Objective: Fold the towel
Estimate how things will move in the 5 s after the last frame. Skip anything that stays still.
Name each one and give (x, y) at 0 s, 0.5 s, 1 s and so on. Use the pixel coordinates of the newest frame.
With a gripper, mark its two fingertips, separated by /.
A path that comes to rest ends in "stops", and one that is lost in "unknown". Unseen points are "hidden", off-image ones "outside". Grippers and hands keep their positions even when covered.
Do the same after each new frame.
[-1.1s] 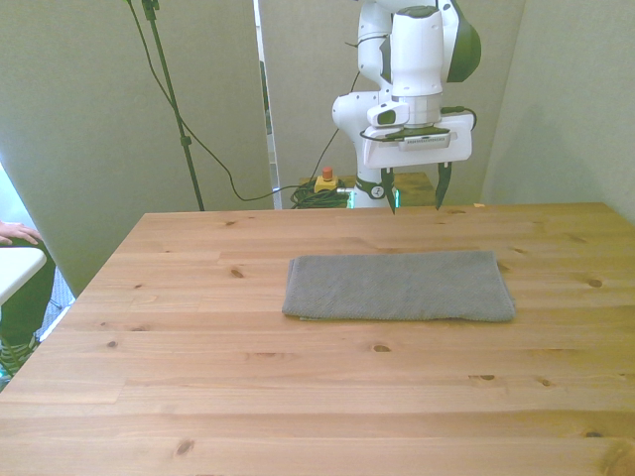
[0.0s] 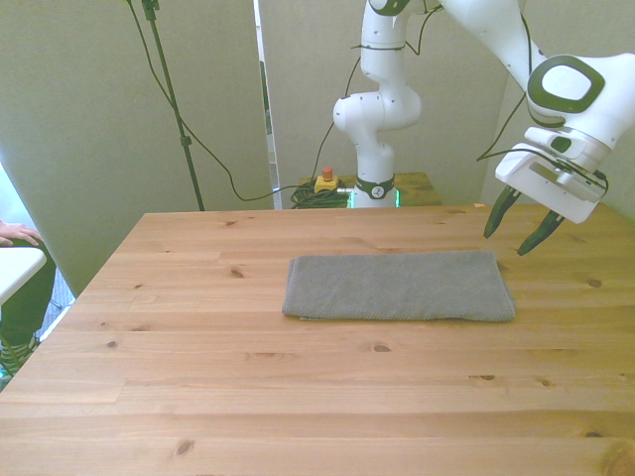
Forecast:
gray towel: (399, 287) (399, 287) (399, 287) (399, 287) (399, 286) (401, 285) (396, 281) (375, 273) (355, 268) (339, 276) (334, 281)
gripper: (489, 234)/(520, 249) (492, 241)/(518, 260) (479, 246)/(504, 266) (456, 246)/(482, 266) (456, 249)/(480, 267) (460, 256)/(475, 266) (475, 241)/(476, 241) (414, 201)/(414, 201) (354, 197)/(354, 197) (316, 222)/(316, 222) (306, 244)/(310, 246)

